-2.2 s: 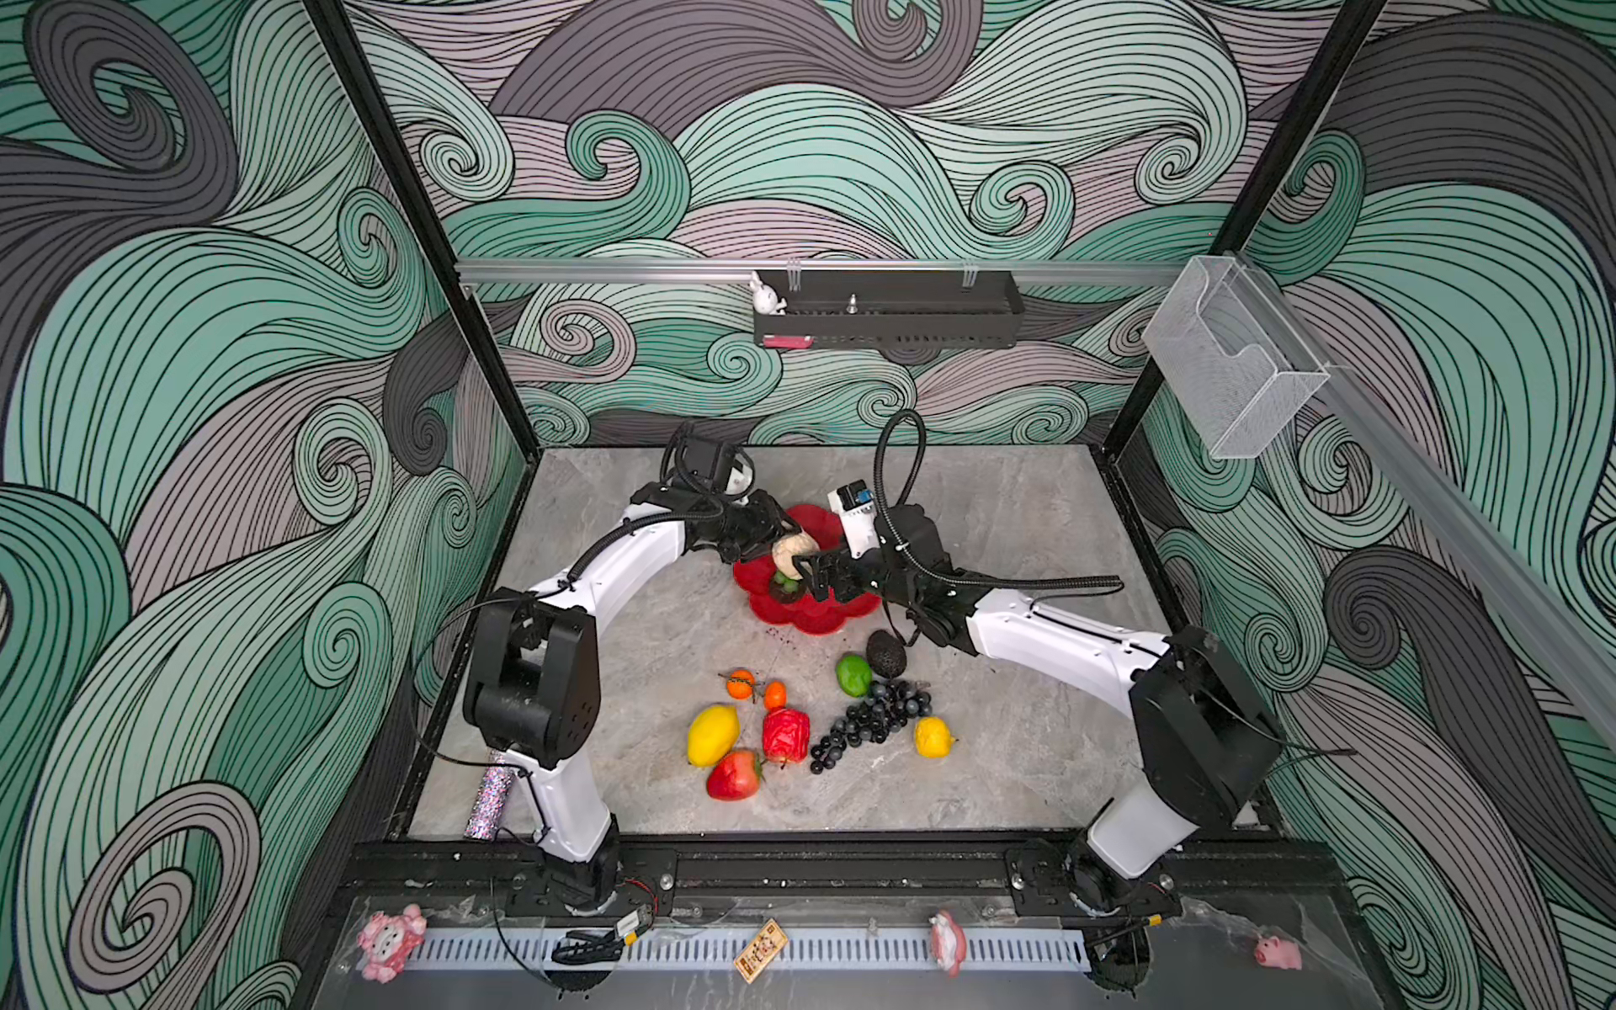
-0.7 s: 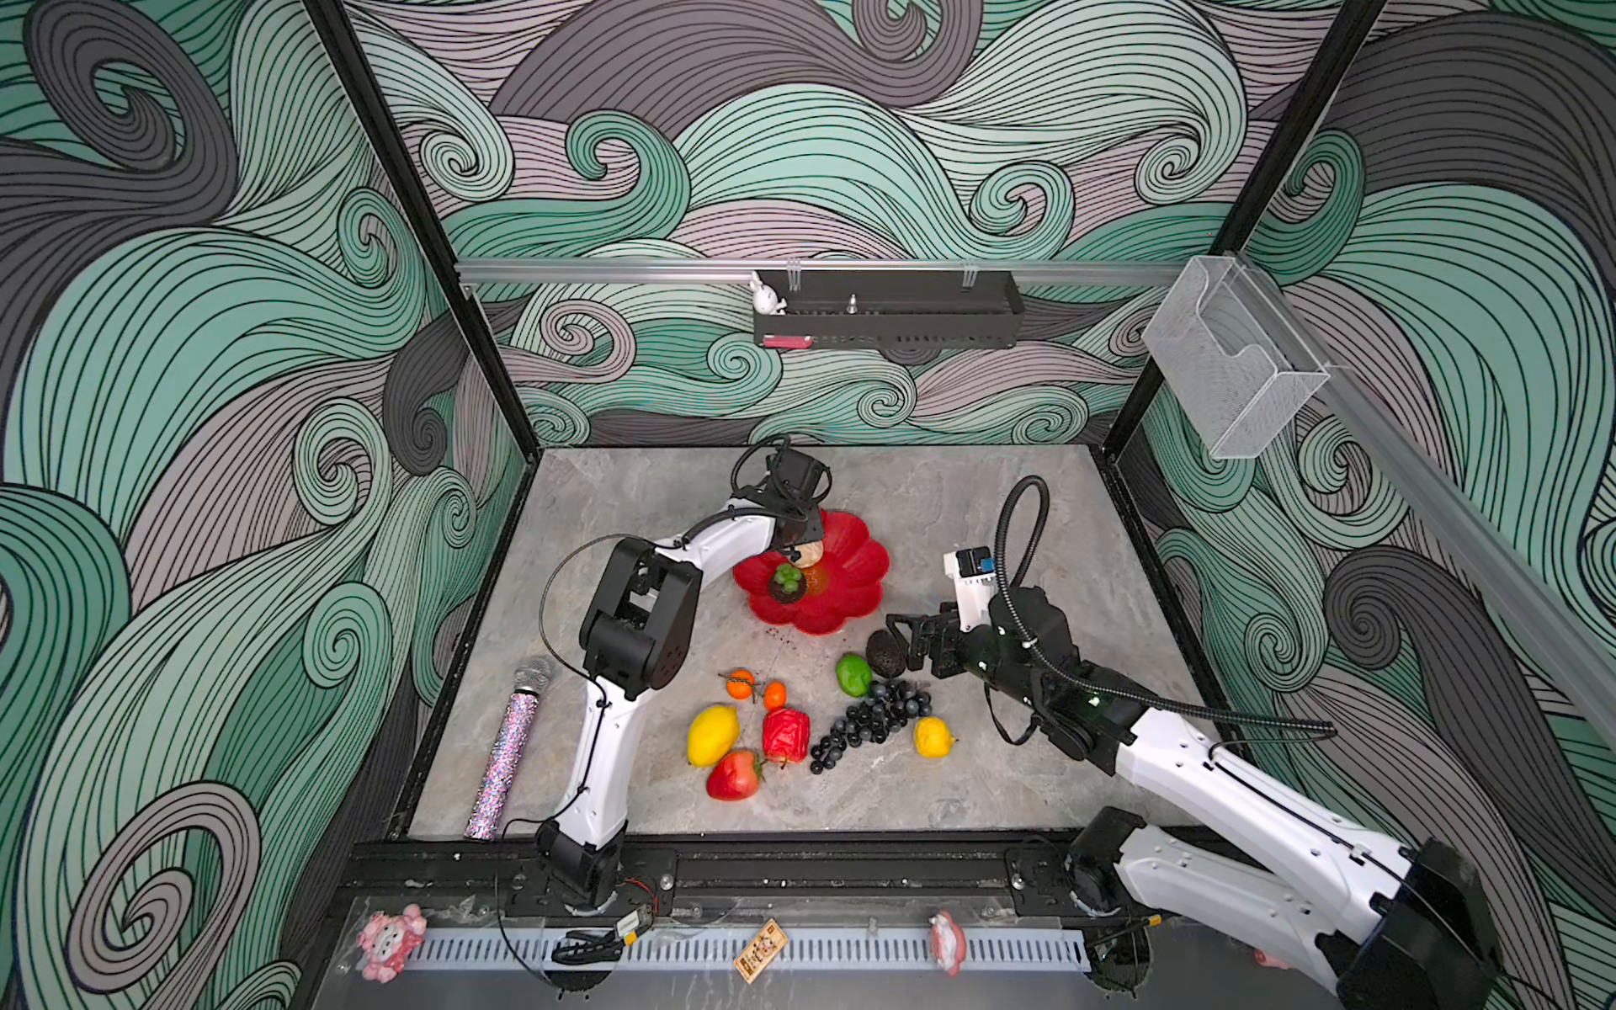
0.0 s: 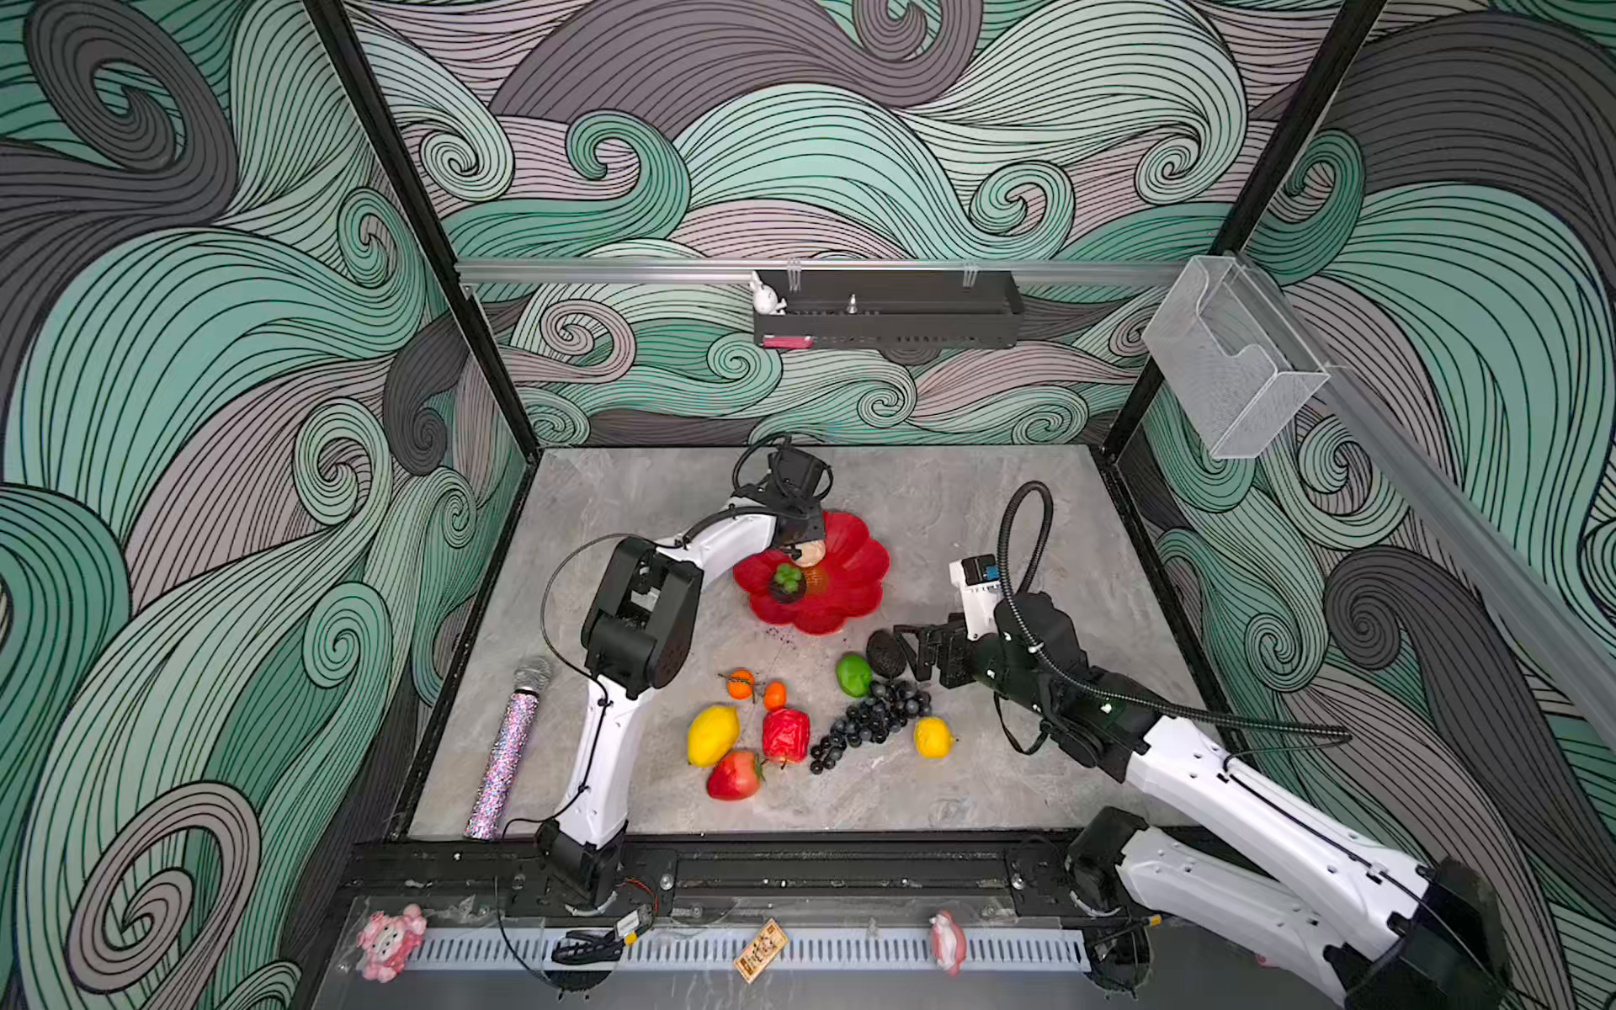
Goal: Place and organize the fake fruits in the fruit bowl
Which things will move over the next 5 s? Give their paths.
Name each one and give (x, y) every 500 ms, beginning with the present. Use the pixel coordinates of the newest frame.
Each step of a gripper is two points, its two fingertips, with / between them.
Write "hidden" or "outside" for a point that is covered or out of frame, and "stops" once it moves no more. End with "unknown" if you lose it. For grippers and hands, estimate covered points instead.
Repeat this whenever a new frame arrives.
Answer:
red apple: (785, 735) (785, 735) (785, 735) (785, 735) (785, 735) (785, 735) (798, 719) (836, 670) (859, 649) (853, 642) (848, 636)
robot's left gripper: (784, 529)/(815, 522) (779, 524)/(821, 516) (736, 525)/(790, 511) (628, 627)/(694, 607) (577, 660)/(646, 637) (571, 665)/(640, 641) (577, 668)/(646, 646) (655, 646)/(713, 638) (755, 646)/(805, 671) (805, 640)/(856, 677) (823, 628)/(868, 656)
robot's right gripper: (896, 630)/(948, 619) (899, 649)/(953, 639) (900, 685)/(951, 672) (818, 731)/(872, 713) (773, 717)/(829, 716) (764, 728)/(814, 731) (764, 728)/(807, 731) (822, 652)/(855, 670) (864, 624)/(883, 651) (848, 620)/(862, 651) (847, 619)/(859, 651)

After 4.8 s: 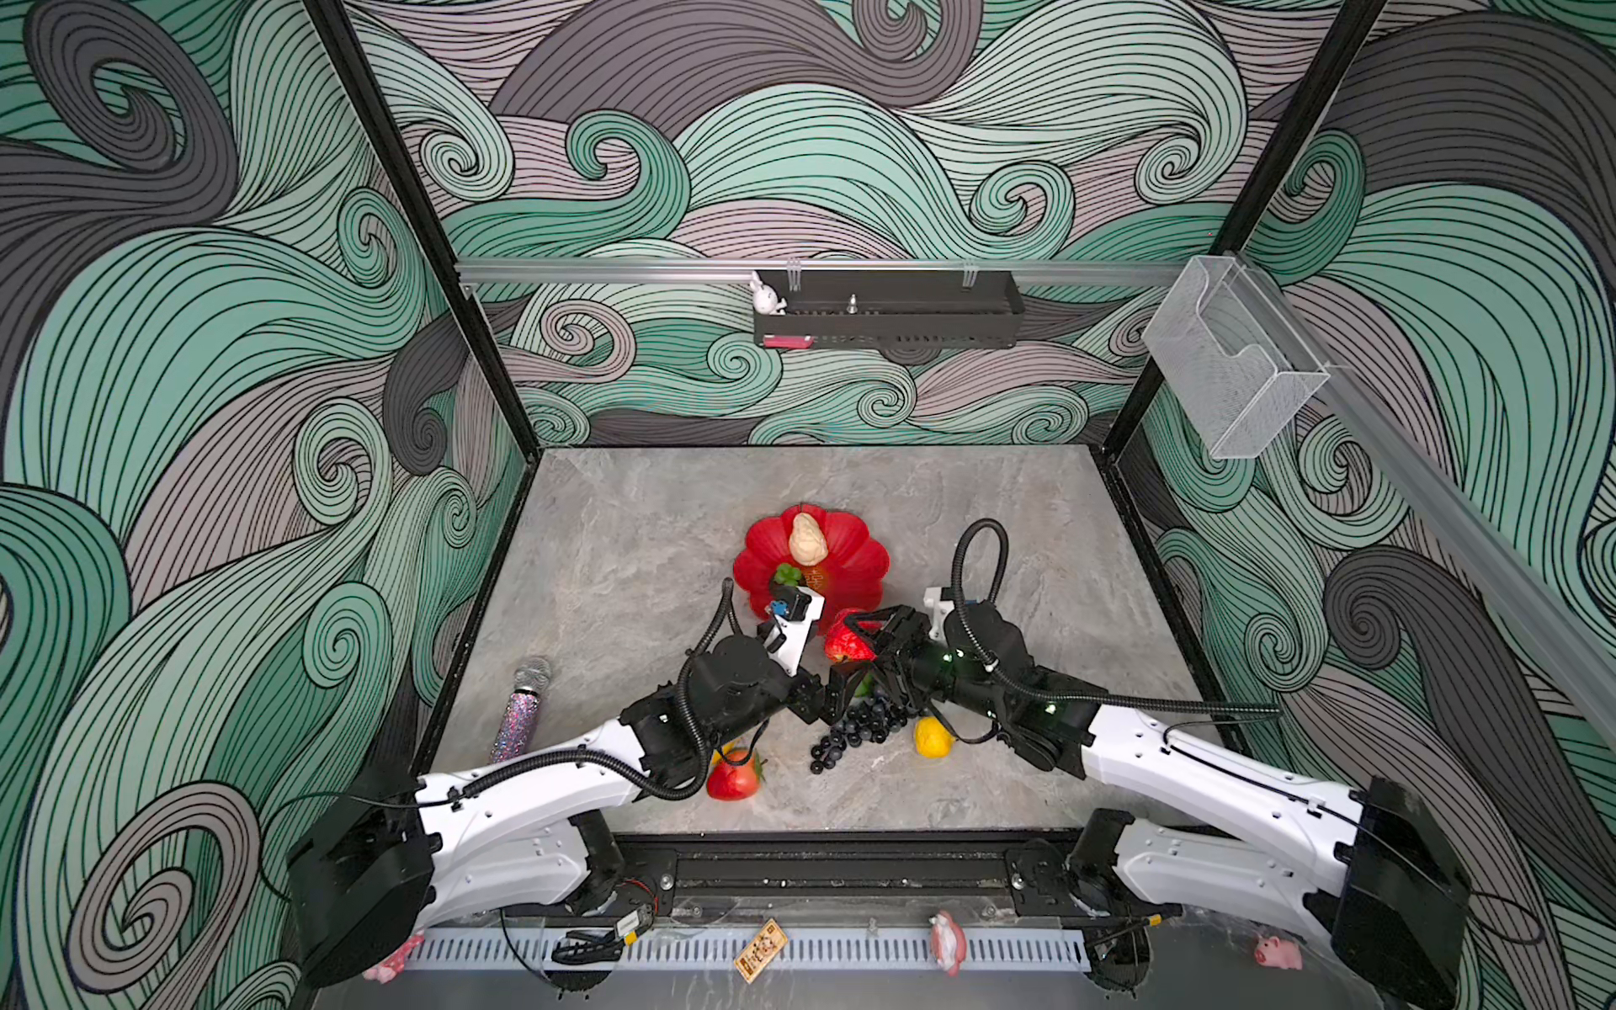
red apple: (848, 636) (848, 636) (844, 611) (841, 593) (826, 563) stops
robot's left gripper: (818, 630)/(867, 663) (831, 629)/(867, 652) (827, 627)/(861, 647) (808, 563)/(844, 580) (815, 557)/(848, 571) (814, 566)/(846, 577) (818, 566)/(850, 577) (810, 572)/(843, 584) (804, 567)/(845, 581) (803, 565)/(845, 580) (775, 563)/(828, 575)
robot's right gripper: (847, 620)/(860, 652) (846, 617)/(858, 650) (847, 614)/(868, 660) (939, 653)/(978, 690) (972, 704)/(1024, 732) (958, 713)/(1011, 737) (957, 713)/(1011, 737) (958, 713)/(1011, 737) (958, 715)/(1010, 739) (958, 715)/(1011, 739) (939, 712)/(1001, 718)

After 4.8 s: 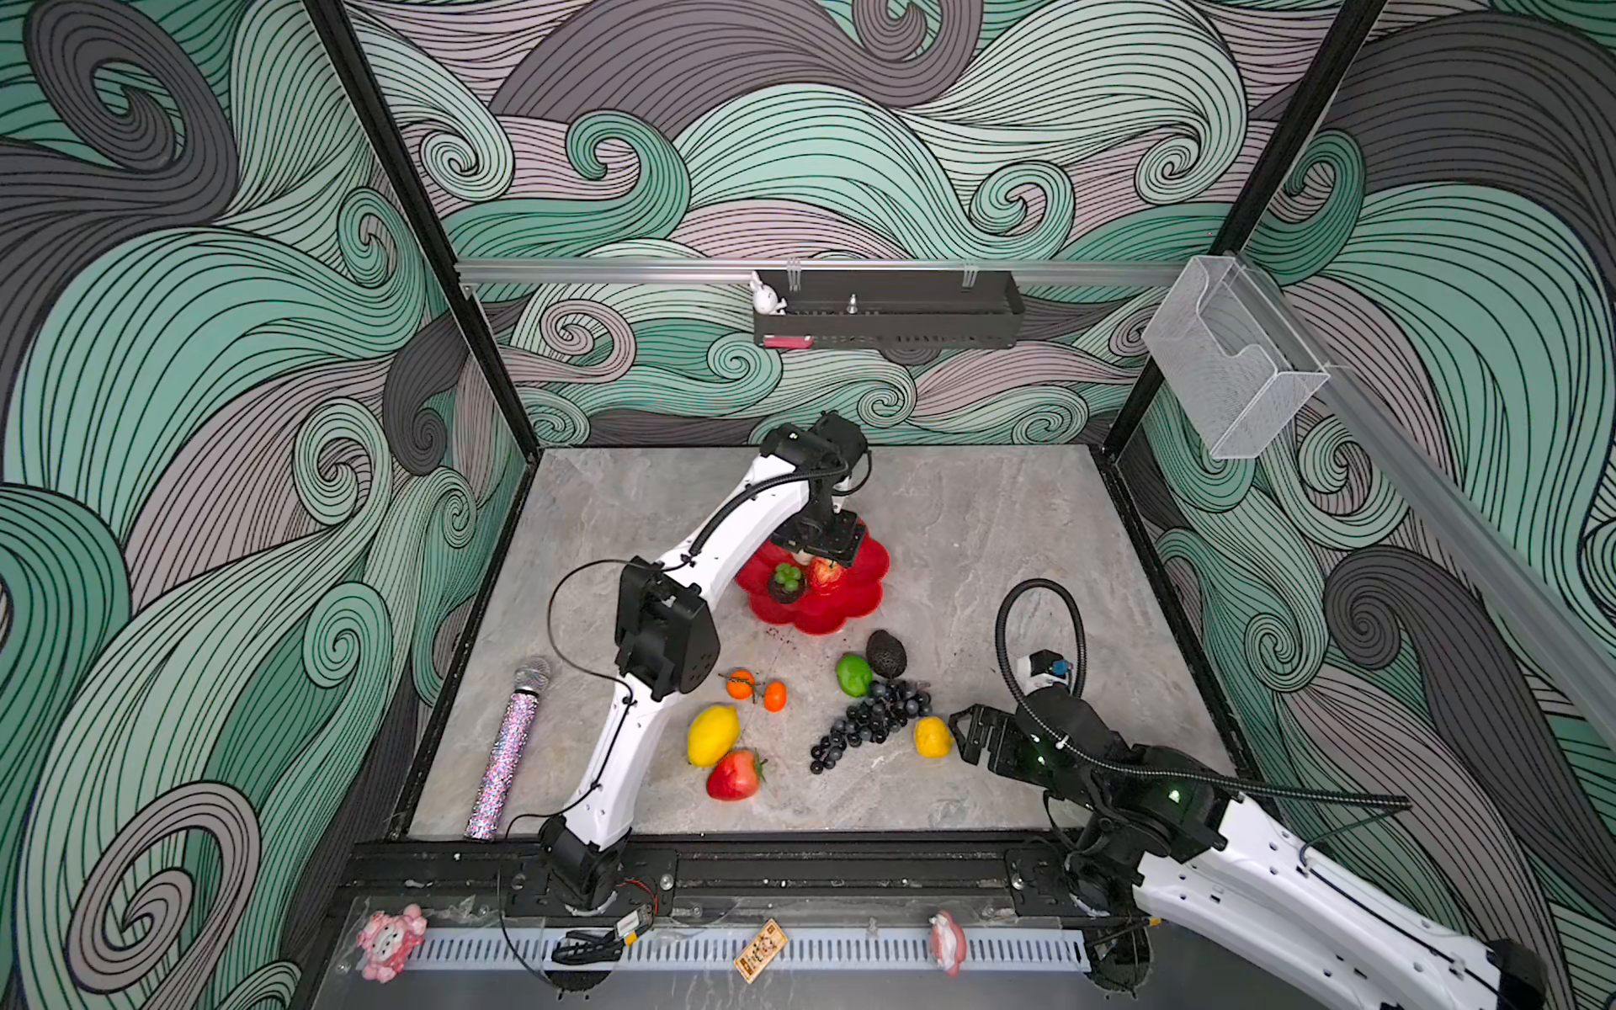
robot's left gripper: (799, 551)/(847, 563) (723, 611)/(781, 618) (647, 646)/(710, 647) (645, 649)/(709, 648) (648, 651)/(713, 650) (650, 652)/(714, 651) (688, 653)/(748, 651) (765, 647)/(817, 641) (827, 666)/(878, 663) (844, 667)/(881, 663) (855, 668)/(880, 665)
robot's right gripper: (952, 721)/(1011, 738) (904, 685)/(965, 680) (874, 663)/(923, 657) (874, 662)/(916, 657) (877, 661)/(909, 657) (893, 653)/(923, 651) (909, 650)/(937, 649) (895, 676)/(916, 671) (872, 690)/(891, 678) stops

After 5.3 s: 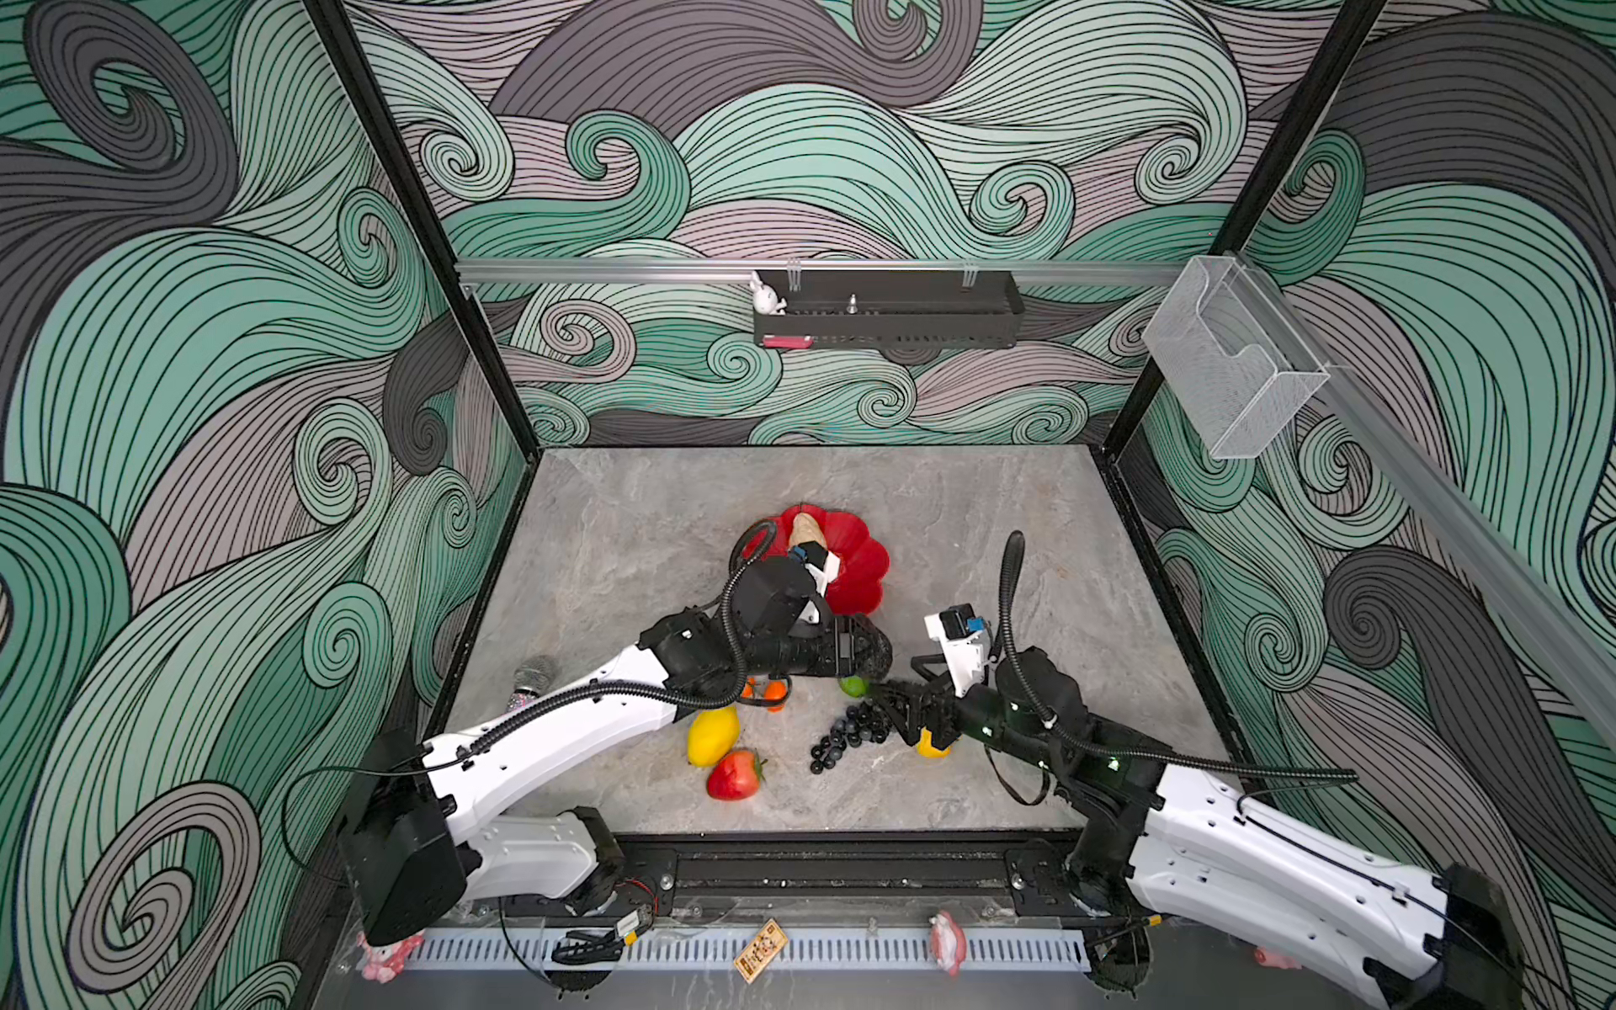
dark avocado: (866, 649) hidden (780, 538) stops
robot's left gripper: (848, 643)/(875, 643) (778, 533)/(809, 536) (757, 523)/(786, 525) (756, 541)/(784, 541) (756, 545)/(786, 544) (756, 548)/(789, 547) (754, 550)/(788, 548) (711, 556)/(756, 549) (589, 604)/(646, 589) (515, 657)/(582, 640) (503, 667)/(574, 649)
robot's right gripper: (870, 690)/(910, 664) (916, 700)/(962, 679) (923, 711)/(972, 693) (925, 714)/(974, 696) (925, 714)/(974, 697) (925, 714)/(974, 697) (923, 715)/(972, 699) (906, 717)/(957, 701) (822, 735)/(873, 707) (742, 760)/(786, 709) (720, 757)/(761, 700)

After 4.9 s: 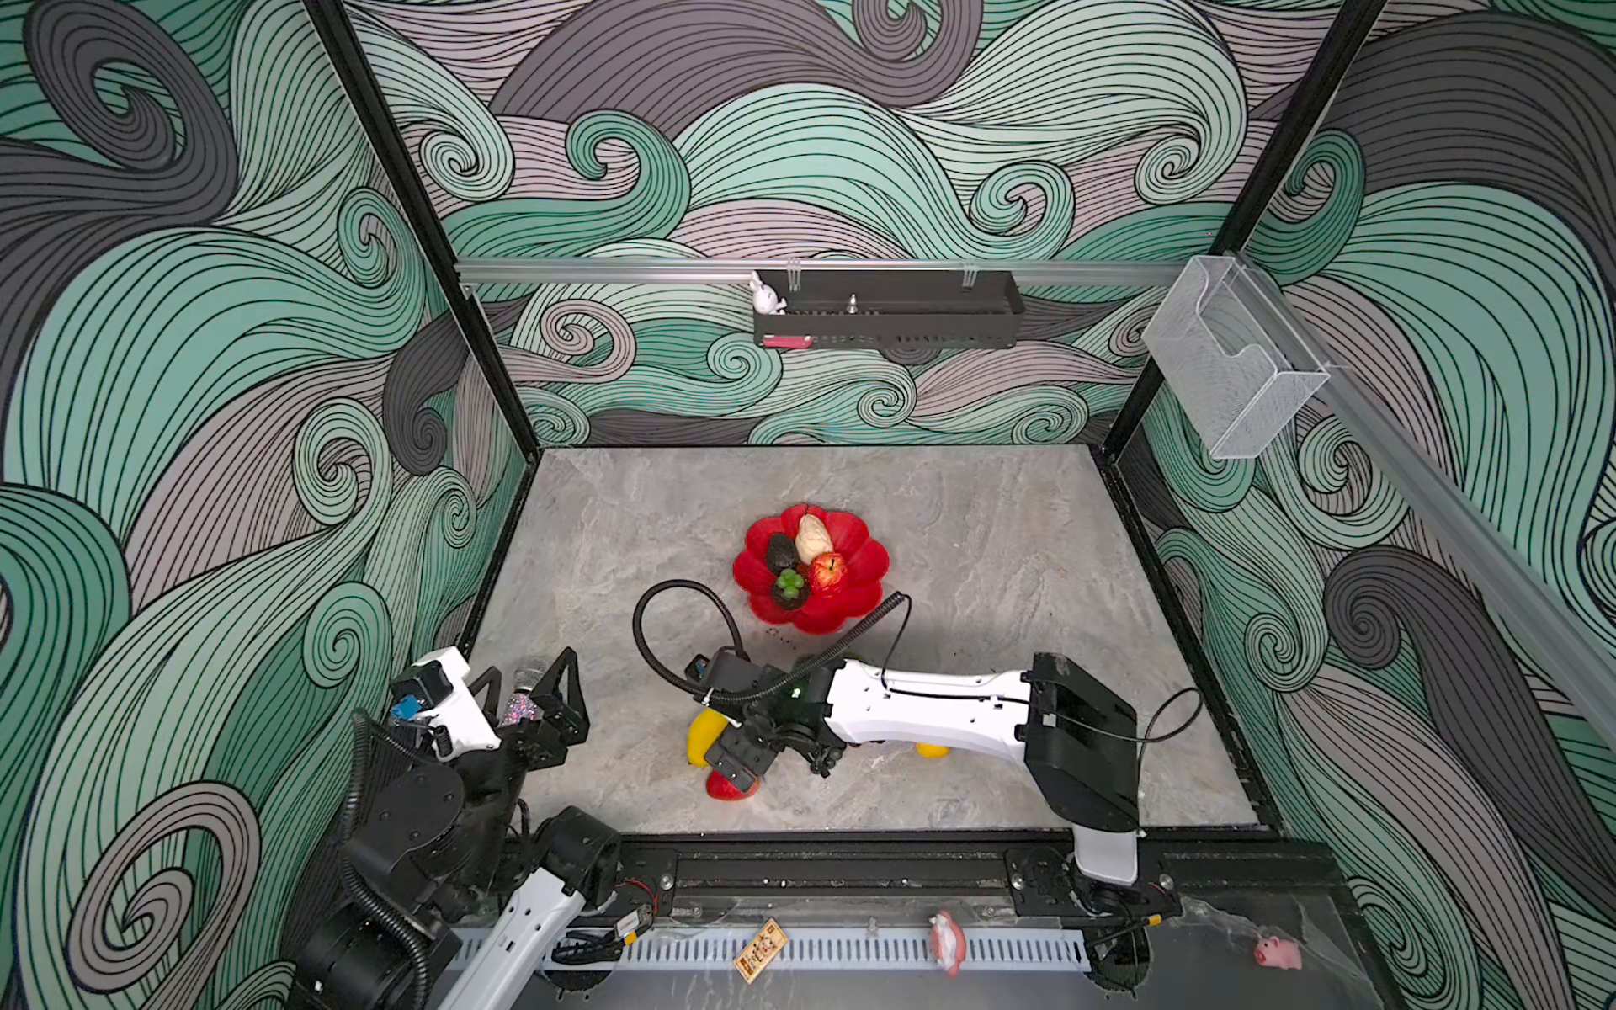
large yellow lemon: (712, 735) (703, 724) (699, 720) (699, 718) (739, 701) (805, 674) (776, 750) (703, 807) stops
red strawberry: (735, 775) (735, 775) (735, 775) (735, 775) (735, 775) (735, 775) (718, 779) (702, 768) stops
robot's left gripper: (503, 666)/(574, 648) (500, 669)/(571, 650) (498, 670)/(570, 650) (497, 670)/(569, 651) (506, 666)/(578, 646) (631, 655)/(688, 640) (749, 672)/(790, 656) (707, 694)/(756, 673) (620, 656)/(680, 641) (548, 656)/(617, 644) (541, 662)/(612, 650)
robot's right gripper: (724, 762)/(766, 703) (702, 739)/(740, 689) (697, 739)/(726, 699) (702, 745)/(727, 710) (711, 725)/(735, 693) (801, 709)/(828, 677) (845, 712)/(871, 683) (838, 749)/(866, 722) (774, 822)/(805, 774) (714, 852)/(744, 788) (702, 846)/(726, 792)

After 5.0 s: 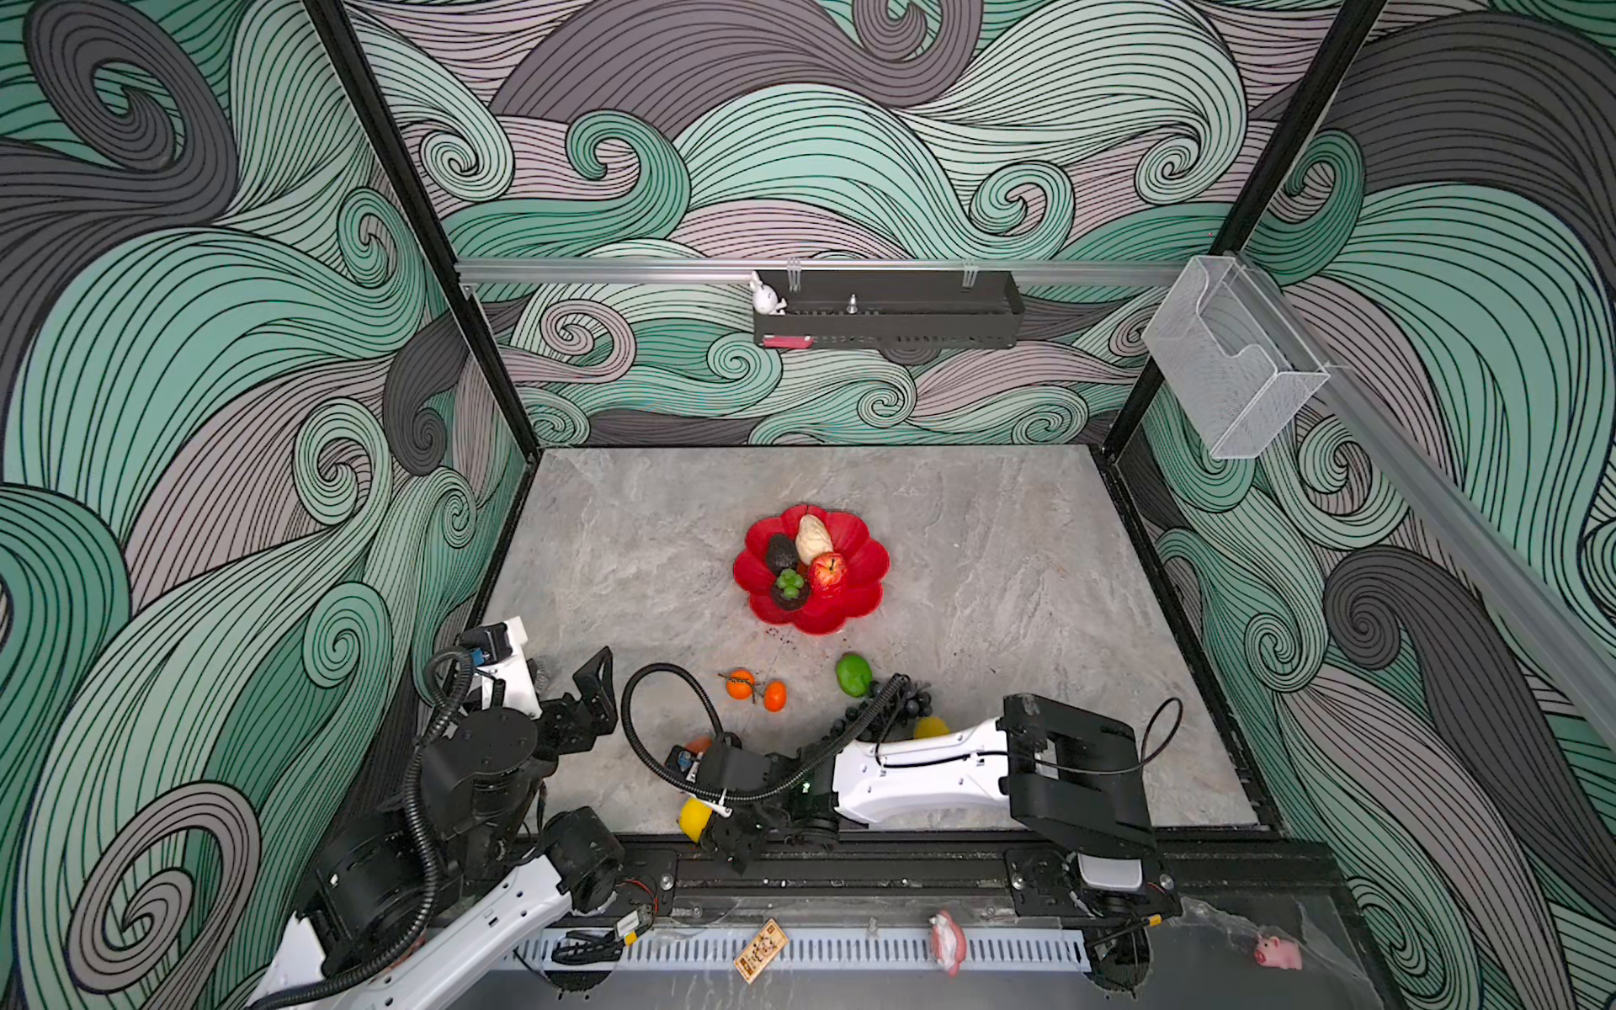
large yellow lemon: (707, 813) (738, 782) (804, 714) (832, 683) (834, 677) (836, 672) (826, 651) (839, 582) (863, 543) stops
robot's left gripper: (541, 662)/(612, 650) (542, 662)/(613, 651) (657, 660)/(718, 660) (767, 661)/(816, 659) (792, 669)/(836, 659) (811, 673)/(844, 663) (811, 661)/(839, 655) (818, 563)/(852, 565) (852, 530)/(883, 535) (844, 533)/(873, 536) (836, 538)/(873, 542)
robot's right gripper: (702, 846)/(726, 792) (713, 844)/(733, 798) (790, 744)/(816, 708) (828, 707)/(857, 680) (811, 695)/(838, 669) (811, 688)/(837, 661) (812, 683)/(847, 653) (892, 699)/(943, 671) (930, 722)/(981, 701) stops

